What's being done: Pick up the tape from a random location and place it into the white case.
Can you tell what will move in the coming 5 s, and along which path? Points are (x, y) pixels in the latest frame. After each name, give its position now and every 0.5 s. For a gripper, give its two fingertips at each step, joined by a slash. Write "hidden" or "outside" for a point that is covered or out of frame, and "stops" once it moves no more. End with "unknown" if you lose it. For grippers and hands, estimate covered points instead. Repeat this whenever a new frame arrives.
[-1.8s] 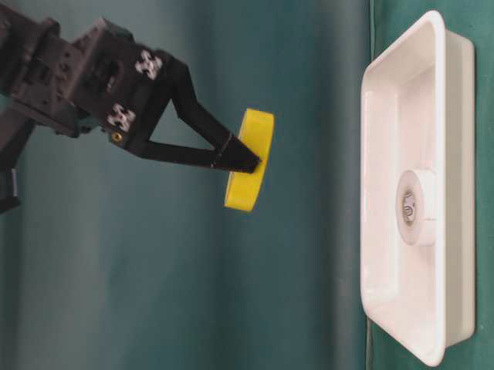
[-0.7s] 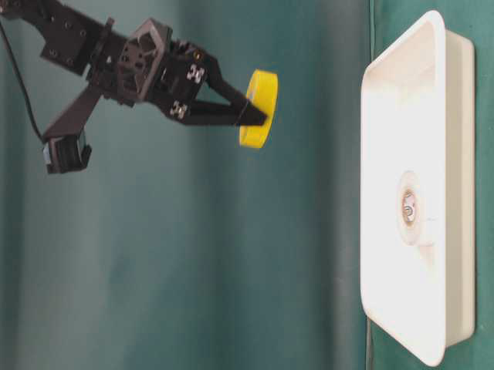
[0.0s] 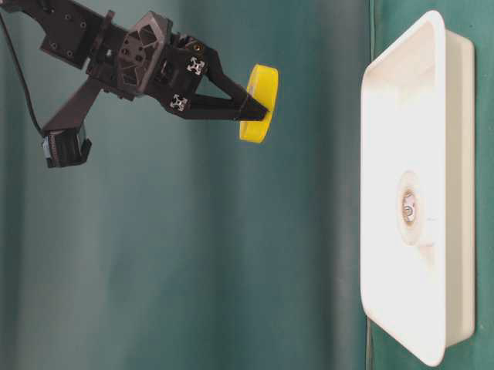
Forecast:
yellow tape roll: (259, 103) (264, 104) (269, 105) (332, 111) (408, 118) (417, 116) (425, 114) stops
right gripper: (266, 115)/(262, 113) (272, 116)/(268, 113) (277, 116)/(273, 114) (343, 122)/(339, 120) (419, 128)/(414, 126) (407, 122)/(402, 121) (396, 117)/(390, 117) (318, 106)/(313, 106) (315, 120)/(308, 119) (298, 90)/(288, 101) (275, 49)/(262, 73)

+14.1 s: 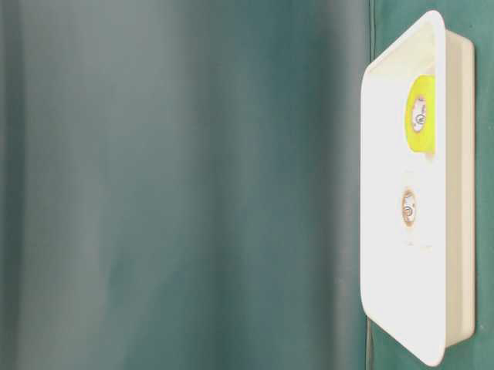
black tape roll: hidden hidden hidden hidden hidden hidden hidden hidden hidden (191, 368) (208, 340)

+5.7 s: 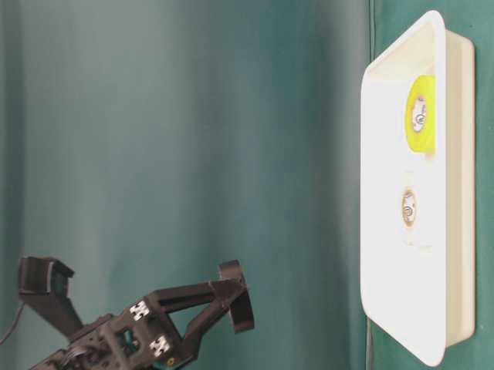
black tape roll: (236, 297) (246, 298) (255, 303) (256, 306) (265, 306) (309, 299) (361, 291) (384, 286) (392, 282) (409, 276) (415, 274)
left gripper: (245, 285)/(239, 284) (255, 285)/(250, 285) (264, 291)/(259, 290) (266, 293)/(261, 293) (274, 294)/(270, 293) (321, 287)/(316, 286) (377, 278)/(373, 278) (402, 273)/(397, 274) (404, 271)/(400, 271) (408, 268)/(403, 266) (361, 270)/(355, 267)

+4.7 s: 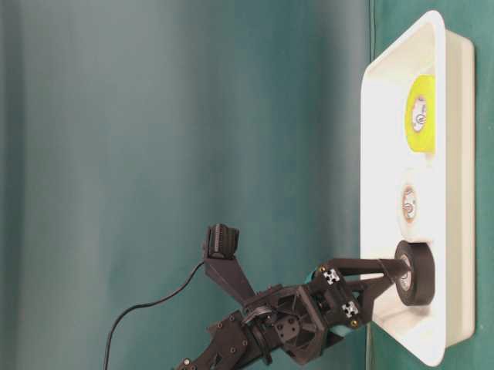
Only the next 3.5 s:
left gripper: (409, 267)/(404, 264) (333, 271)/(326, 268) (300, 273)/(294, 269) (327, 281)/(309, 270) (302, 310)/(285, 290) (236, 348)/(231, 321) outside outside

